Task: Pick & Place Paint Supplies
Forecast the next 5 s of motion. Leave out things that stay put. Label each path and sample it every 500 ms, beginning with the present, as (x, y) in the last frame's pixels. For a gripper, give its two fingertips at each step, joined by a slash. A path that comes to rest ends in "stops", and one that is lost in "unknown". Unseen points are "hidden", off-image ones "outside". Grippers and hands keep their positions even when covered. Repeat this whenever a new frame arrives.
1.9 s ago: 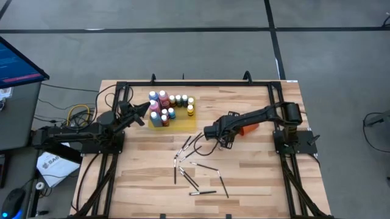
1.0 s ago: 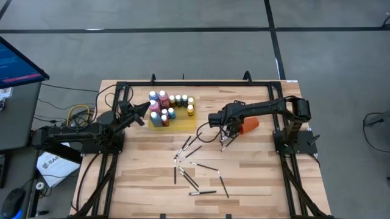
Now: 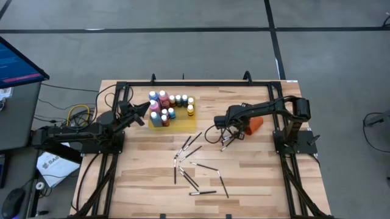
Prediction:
orange plastic cup: (253, 125) (249, 128) (234, 124) (217, 106) (212, 105) (210, 108) stops
black paintbrush: (228, 131) (227, 131) (220, 128) stops
robot's right gripper: (245, 123)/(246, 120) (244, 120)/(245, 120) (232, 116)/(232, 116) (217, 97)/(217, 97) (212, 101)/(212, 101) (211, 102)/(213, 99) (226, 112)/(228, 103) (223, 150)/(220, 143) (221, 156)/(218, 150) (221, 152)/(221, 152) (214, 147)/(214, 147)

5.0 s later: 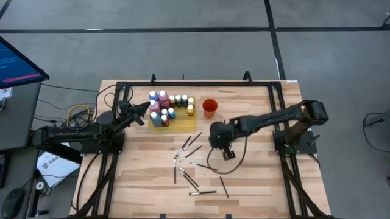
black paintbrush: (225, 137) (214, 108) (209, 100) (208, 105) (209, 109) stops
black paintbrush: (229, 135) (229, 135) (229, 135) (229, 135) (229, 135) (229, 135) (230, 136) (231, 137) (229, 132) (222, 117) (214, 102)
robot's right gripper: (214, 147)/(214, 147) (204, 92)/(204, 92) (197, 90)/(197, 90) (195, 94)/(195, 94) (197, 96)/(197, 94) (222, 124)/(221, 119) (222, 146)/(219, 140) (222, 146)/(220, 142) (220, 144)/(220, 144) (212, 132)/(212, 132) (209, 80)/(209, 80)

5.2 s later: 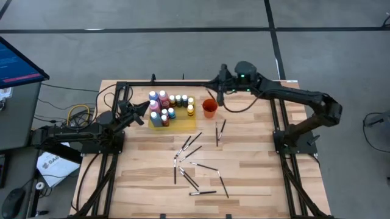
black paintbrush: (211, 96) (209, 100) (207, 105) (208, 107) stops
black paintbrush: (222, 130) (222, 130) (222, 130) (222, 130) (222, 130) (222, 130) (222, 130) (222, 130) (221, 130) (213, 112) (210, 95)
robot's right gripper: (203, 85)/(203, 85) (195, 94)/(195, 94) (196, 95)/(196, 94) (207, 104)/(207, 99) (218, 135)/(216, 131) (222, 141)/(219, 137) (222, 142)/(219, 140) (220, 142)/(219, 142) (218, 145)/(218, 144) (204, 113)/(204, 113) (198, 90)/(198, 90)

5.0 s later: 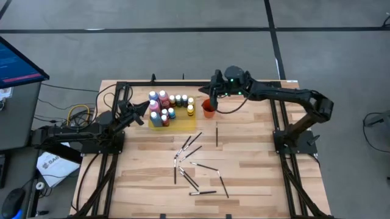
black paintbrush: (216, 134) (216, 134) (216, 134) (216, 134) (216, 134) (216, 134) (219, 135) (217, 128) (208, 100) (207, 103) (207, 107)
robot's right gripper: (198, 90)/(198, 90) (205, 90)/(205, 90) (217, 116)/(219, 112) (216, 121)/(221, 116) (212, 121)/(218, 117) (214, 127)/(218, 124) (217, 129)/(217, 129) (207, 116)/(207, 116) (202, 85)/(202, 85) (197, 90)/(197, 90) (198, 90)/(199, 89)

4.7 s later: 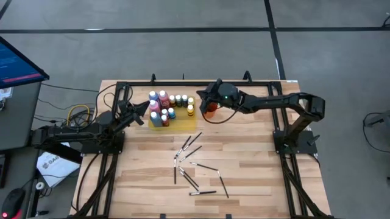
black paintbrush: (211, 97) (211, 97) (211, 97) (211, 97) (212, 97) (212, 98) (214, 105) (213, 111) stops
robot's right gripper: (197, 91)/(197, 91) (198, 91)/(200, 89) (217, 74)/(217, 73) (211, 83)/(211, 83) (211, 89)/(211, 89) (212, 88)/(212, 88) (218, 99)/(218, 99) (220, 94)/(220, 94) (225, 108)/(225, 106) (220, 116)/(221, 111) (220, 117)/(220, 114)

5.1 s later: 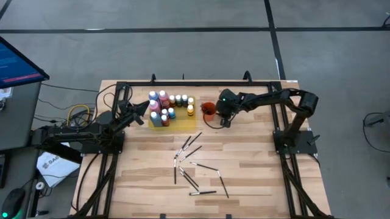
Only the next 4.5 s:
black paintbrush: (213, 111) (228, 115) (234, 143) (233, 156) (234, 158) (235, 158) (235, 158) (226, 144) (212, 115) (208, 106)
robot's right gripper: (221, 116)/(221, 115) (234, 120)/(234, 120) (241, 146)/(241, 146) (243, 160)/(243, 160) (242, 159)/(241, 154) (224, 157)/(223, 153) (222, 158)/(222, 156) (214, 148)/(214, 147) (200, 98)/(200, 98) (198, 96)/(198, 96)

